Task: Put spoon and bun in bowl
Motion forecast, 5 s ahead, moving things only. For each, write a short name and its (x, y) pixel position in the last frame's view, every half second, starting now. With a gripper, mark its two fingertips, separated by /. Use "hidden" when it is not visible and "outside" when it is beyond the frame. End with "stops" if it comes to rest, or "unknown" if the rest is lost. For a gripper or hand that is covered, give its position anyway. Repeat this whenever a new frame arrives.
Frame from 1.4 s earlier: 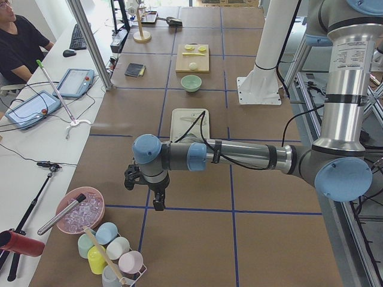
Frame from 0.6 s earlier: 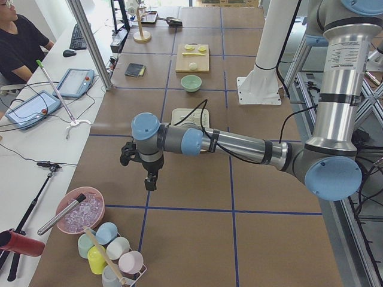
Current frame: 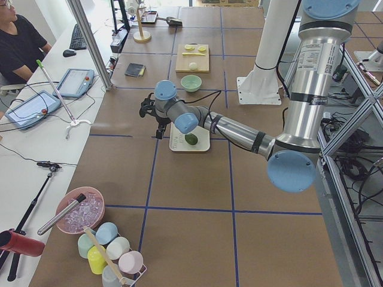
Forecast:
white spoon: hidden hidden hidden (190, 119) (190, 119) (189, 116) (186, 100) (183, 84) (185, 81) hidden hidden
robot's left gripper: (159, 139)/(166, 124) (174, 124)/(176, 111) (183, 120)/(185, 108) (186, 122)/(188, 113) (187, 122)/(188, 115) (187, 119)/(188, 117) (185, 104)/(185, 102) (182, 85)/(182, 82) (184, 80)/(184, 78) (184, 80)/(183, 77) (177, 83)/(176, 76)
robot's right gripper: outside (179, 2)/outside (179, 10)/(179, 6) (179, 15)/(180, 10) (179, 15)/(180, 11) (179, 16)/(180, 11) (181, 21)/(181, 16) (181, 33)/(182, 28) (184, 44)/(186, 39) (187, 51)/(188, 45) (192, 58)/(192, 52)

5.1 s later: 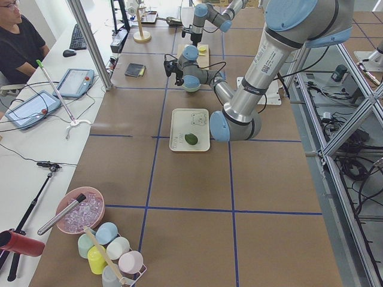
round white bun: hidden hidden hidden (193, 66) (191, 63) (190, 67) (190, 73) (190, 78) (191, 83) (193, 85) (194, 85)
robot's left gripper: (177, 84)/(174, 74) (170, 81)/(166, 68) (166, 82)/(163, 68) (159, 87)/(157, 73) (147, 102)/(147, 87) (138, 124)/(140, 108) (136, 133)/(140, 117) (137, 135)/(140, 119) (137, 135)/(140, 118) (136, 135)/(140, 119) (134, 143)/(139, 127)
robot's right gripper: (192, 59)/(193, 53) (193, 66)/(193, 60) (193, 70)/(193, 64) (193, 68)/(193, 67) (191, 65)/(191, 64) (188, 71)/(188, 70) (190, 76)/(190, 75) (190, 79)/(190, 75) (189, 79)/(190, 73) (189, 79)/(190, 72) (185, 70)/(186, 64)

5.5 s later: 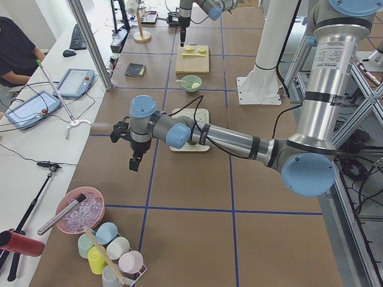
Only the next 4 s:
robot's left gripper: (136, 170)/(144, 154) (143, 191)/(152, 173) (154, 200)/(163, 181) (157, 201)/(165, 181) (161, 205)/(169, 185) (167, 211)/(173, 190) stops
robot's right gripper: (182, 46)/(181, 40) (179, 27)/(178, 21) (181, 11)/(179, 6) (184, 6)/(182, 1) (185, 4)/outside stops

